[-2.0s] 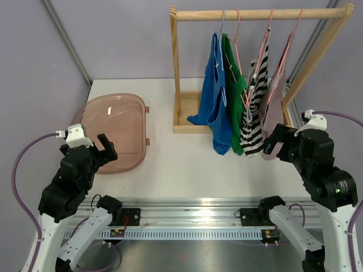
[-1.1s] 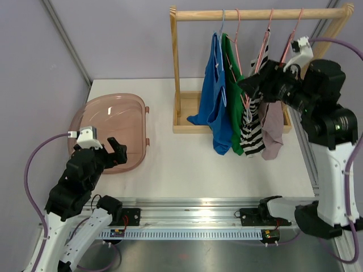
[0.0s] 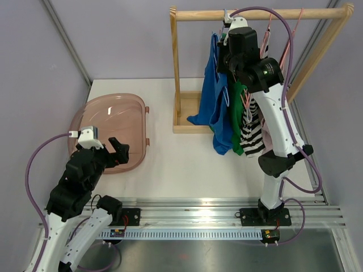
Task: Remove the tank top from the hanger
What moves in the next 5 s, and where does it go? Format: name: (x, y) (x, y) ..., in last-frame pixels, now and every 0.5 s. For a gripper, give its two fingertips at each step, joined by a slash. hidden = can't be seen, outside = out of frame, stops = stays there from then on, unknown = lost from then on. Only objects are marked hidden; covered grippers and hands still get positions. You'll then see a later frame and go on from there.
blue tank top: (214, 102) (215, 98) (221, 106) (225, 140) (228, 159) (223, 163) (210, 157) (204, 157) (209, 170) (211, 174) (210, 182)
light blue hanger: (222, 60) (227, 56) (235, 80) (236, 128) (241, 140) (243, 144) (231, 142) (223, 142) (231, 110) (236, 91) (229, 103)
robot's left gripper: (107, 148)/(128, 145) (108, 149)/(129, 145) (112, 143)/(133, 141) (144, 106)/(165, 113) (187, 110)/(210, 124) (189, 111)/(189, 111) (170, 105)/(171, 105) (158, 108)/(158, 108) (182, 136)/(183, 136) (189, 155)/(189, 155) (194, 170)/(194, 170)
robot's right gripper: (219, 62)/(219, 62) (224, 57)/(224, 57) (233, 82)/(233, 82) (233, 136)/(233, 136) (236, 145)/(236, 145) (241, 151)/(241, 151) (231, 149)/(231, 149) (230, 153)/(230, 153) (234, 130)/(234, 130) (233, 102)/(233, 102) (224, 118)/(224, 118)

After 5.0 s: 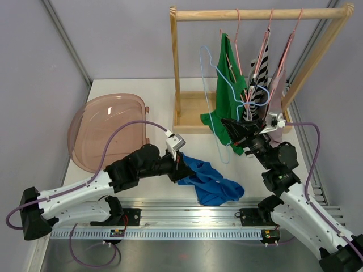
blue tank top: (210, 182) (206, 182) (206, 182) (206, 182) (206, 182) (206, 182) (208, 183) (204, 182) (180, 146) (127, 122) (122, 133)
light blue hanger: (229, 103) (235, 81) (224, 61) (212, 57) stops
robot's left gripper: (194, 171)/(194, 171) (168, 162)/(185, 170) (144, 153)/(164, 160) (140, 155)/(161, 162) (152, 156)/(172, 163) (191, 167)/(208, 180) (202, 181)/(215, 193) (206, 185)/(206, 186) (177, 139)/(178, 140) (116, 113)/(117, 113) (107, 122)/(128, 116)
robot's right gripper: (223, 118)/(223, 118) (230, 94)/(230, 94) (222, 68)/(222, 68) (207, 58)/(207, 58) (203, 63)/(221, 60) (237, 102)/(261, 96) (247, 143)/(265, 132) (248, 152)/(264, 138) (251, 144)/(269, 135) (252, 134)/(272, 129) (249, 110)/(272, 109)

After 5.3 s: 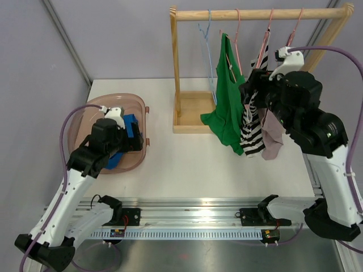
light blue hanger: (209, 58) (208, 58) (208, 58) (208, 58) (208, 58) (208, 58) (208, 58) (202, 56) (200, 54) (204, 56) (204, 57)
green tank top: (228, 102) (228, 102) (228, 102) (227, 102) (226, 103) (226, 101) (227, 107) (228, 132) (228, 159) (226, 166) (212, 159)
pink hanger: (236, 60) (236, 60) (234, 60) (232, 60) (231, 60) (231, 56) (237, 76) (239, 118) (240, 148) (242, 152) (235, 152)
robot's left gripper: (121, 140)/(142, 139) (130, 147)/(150, 149) (131, 147)/(151, 150) (132, 147)/(152, 150) (132, 147)/(152, 150) (132, 147)/(152, 150) (130, 146)/(151, 149) (139, 130)/(159, 136) (179, 122)/(201, 136) (189, 126)/(196, 130) (161, 116)/(161, 116)
robot's right gripper: (241, 86)/(262, 86) (230, 69)/(247, 67) (235, 60)/(238, 59) (234, 58)/(234, 58) (228, 62)/(234, 61) (231, 59)/(231, 59) (238, 67)/(238, 67) (238, 125)/(238, 125) (241, 158)/(241, 158) (242, 158)/(242, 158) (239, 159)/(239, 159)

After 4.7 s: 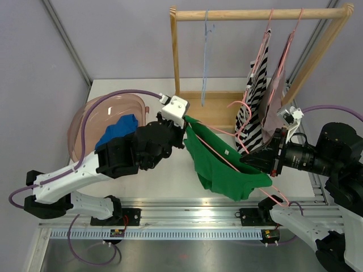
green tank top: (223, 163) (201, 156) (208, 166) (206, 183) (200, 183) stops
pink hanger: (240, 152) (231, 153) (224, 124) (230, 93) (223, 81) (210, 61) (204, 53) (202, 53) (200, 55) stops
robot's left gripper: (186, 122)/(186, 122) (143, 114)/(143, 114) (166, 136)/(166, 136) (183, 163)/(183, 163) (150, 151)/(170, 159) (140, 152)/(161, 160) (140, 153)/(161, 161) (140, 153)/(161, 162) (141, 153)/(161, 162) (162, 157)/(182, 167) (190, 173)/(207, 186)
robot's right gripper: (241, 157)/(241, 157) (236, 161)/(236, 161) (235, 144)/(235, 144) (236, 104)/(236, 104) (226, 88)/(226, 88) (211, 66)/(211, 66) (202, 56)/(202, 56) (195, 60)/(206, 60) (216, 65)/(241, 63) (232, 124)/(254, 119) (249, 147)/(267, 141)

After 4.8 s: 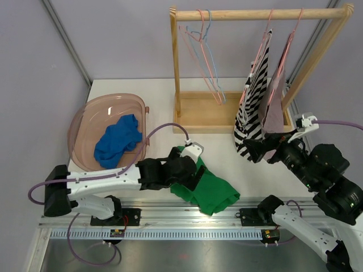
green tank top: (200, 183) (202, 184) (198, 182) (159, 143) (121, 145) (113, 147) stops
black and white striped tank top: (252, 106) (252, 106) (252, 106) (252, 106) (252, 106) (252, 106) (252, 106) (252, 106) (251, 106) (248, 103) (241, 115)
pink hanger: (257, 60) (257, 60) (257, 60) (257, 60) (257, 60) (257, 60) (257, 60) (257, 60) (258, 60) (254, 60) (247, 89)
robot's left gripper: (179, 166)/(197, 178) (192, 179)/(207, 192) (195, 182)/(196, 182) (155, 137)/(157, 138) (96, 132)/(119, 125) (111, 142)/(132, 140) (118, 140)/(138, 139) (121, 140)/(141, 140) (121, 140)/(141, 140) (121, 140)/(141, 140) (125, 135)/(145, 138)
robot's right gripper: (245, 139)/(265, 134) (247, 150)/(265, 144) (247, 152)/(265, 145) (252, 150)/(270, 144) (251, 140)/(270, 138) (239, 98)/(264, 101) (249, 63)/(271, 68) (256, 60)/(261, 61) (258, 61)/(258, 61) (253, 55)/(253, 55) (250, 94)/(250, 94)

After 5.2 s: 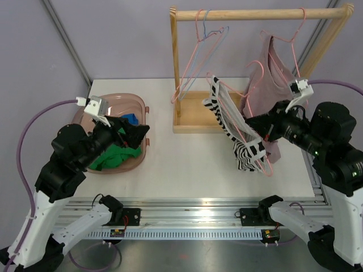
black and white striped tank top: (236, 126) (230, 151) (223, 165) (205, 159) (203, 166) (202, 180) (198, 187) (194, 189) stops
pink hanger: (243, 114) (244, 143) (247, 148) (235, 150) (237, 142) (272, 105) (270, 79) (247, 61) (225, 54) (216, 57) (216, 58)
robot's left gripper: (129, 119)/(149, 125) (178, 110)/(200, 128) (191, 108)/(196, 111) (150, 100)/(150, 100) (165, 123)/(165, 123) (192, 157)/(192, 157) (153, 139)/(173, 150) (134, 143)/(156, 152) (135, 144)/(156, 153) (135, 144)/(156, 153) (161, 147)/(180, 158)
robot's right gripper: (248, 120)/(248, 120) (253, 149)/(253, 149) (257, 153)/(257, 153) (247, 158)/(247, 158) (249, 157)/(249, 157) (263, 128)/(263, 128) (263, 94)/(263, 94) (249, 62)/(249, 62) (222, 54)/(222, 54) (213, 60)/(221, 60) (234, 78)/(260, 79)

